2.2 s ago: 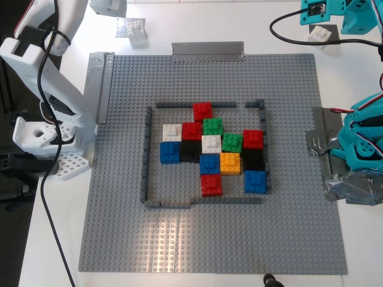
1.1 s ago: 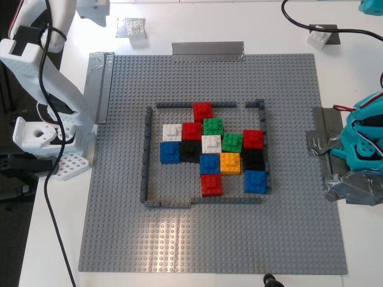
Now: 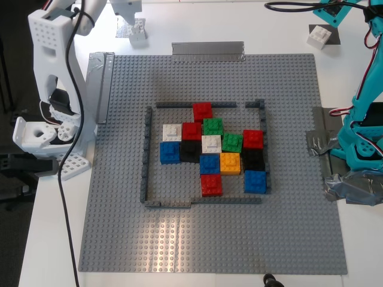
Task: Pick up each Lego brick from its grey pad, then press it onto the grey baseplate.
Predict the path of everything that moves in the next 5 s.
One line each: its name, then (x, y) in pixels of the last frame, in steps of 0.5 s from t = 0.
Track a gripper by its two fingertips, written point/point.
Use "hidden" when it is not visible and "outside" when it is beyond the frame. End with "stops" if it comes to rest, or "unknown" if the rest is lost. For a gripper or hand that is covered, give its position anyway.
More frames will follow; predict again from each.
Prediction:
white Lego brick: (136, 31) (136, 31) (136, 31) (136, 31) (136, 31) (136, 31) (137, 28) (137, 22) (137, 20) hidden hidden
white Lego brick: (319, 37) (319, 37) (319, 37) (319, 37) hidden hidden hidden (322, 36) (312, 45) (287, 73) (266, 102)
robot's left gripper: (347, 5)/(347, 5) (338, 31)/(338, 31) (338, 36)/(325, 30) (331, 34)/(318, 27) (326, 36)/(313, 30) (326, 34)/(313, 27) (325, 34)/(318, 29) (325, 34)/(321, 31) (317, 32)/(313, 29) (296, 69)/(291, 67) (268, 101)/(262, 100)
robot's right gripper: (132, 25)/(132, 25) (136, 27)/(136, 22) (137, 28)/(137, 18) (135, 36)/(135, 26) (136, 33)/(136, 24) (136, 32)/(136, 24) (136, 31)/(136, 26) (135, 20)/(136, 15) (138, 27)/(140, 22) (142, 70)/(148, 66) (152, 99)/(158, 98)

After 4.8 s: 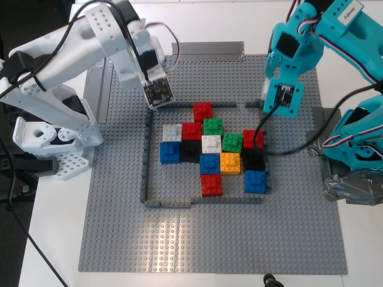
white Lego brick: (272, 90) (257, 119) (241, 147) (232, 168) (235, 179) (235, 185) (233, 185) (232, 183) (233, 179) (232, 181) (231, 182)
robot's left gripper: (280, 83)/(275, 82) (262, 132)/(256, 132) (261, 153)/(255, 154) (238, 169)/(232, 168) (248, 182)/(242, 182) (238, 182)/(232, 182) (236, 183)/(230, 183) (234, 183)/(228, 183) (238, 178)/(232, 178) (235, 179)/(229, 179) (232, 182)/(226, 181)
robot's right gripper: (148, 91)/(154, 89) (161, 98)/(167, 98) (164, 111)/(170, 111) (162, 118)/(168, 118) (159, 119)/(165, 119) (164, 118)/(181, 117) (160, 116)/(175, 116) (155, 101)/(155, 101) (141, 78)/(142, 78) (134, 53)/(134, 53) (117, 35)/(117, 35)

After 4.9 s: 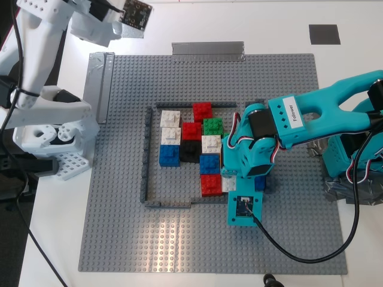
robot's left gripper: (234, 181)/(228, 181) (230, 182)/(224, 181) (232, 184)/(227, 184) (232, 183)/(226, 182) (232, 183)/(226, 183) (236, 183)/(230, 182) (236, 183)/(230, 182) (235, 183)/(221, 182) (231, 141)/(219, 136) (273, 46)/(273, 46) (340, 18)/(340, 18)
robot's right gripper: (122, 37)/(122, 36) (114, 32)/(115, 31) (119, 25)/(119, 25) (119, 27)/(119, 27) (117, 32)/(117, 32) (117, 33)/(117, 33) (115, 31)/(115, 31) (114, 30)/(114, 30) (115, 29)/(115, 29) (121, 30)/(121, 30) (128, 24)/(128, 23)

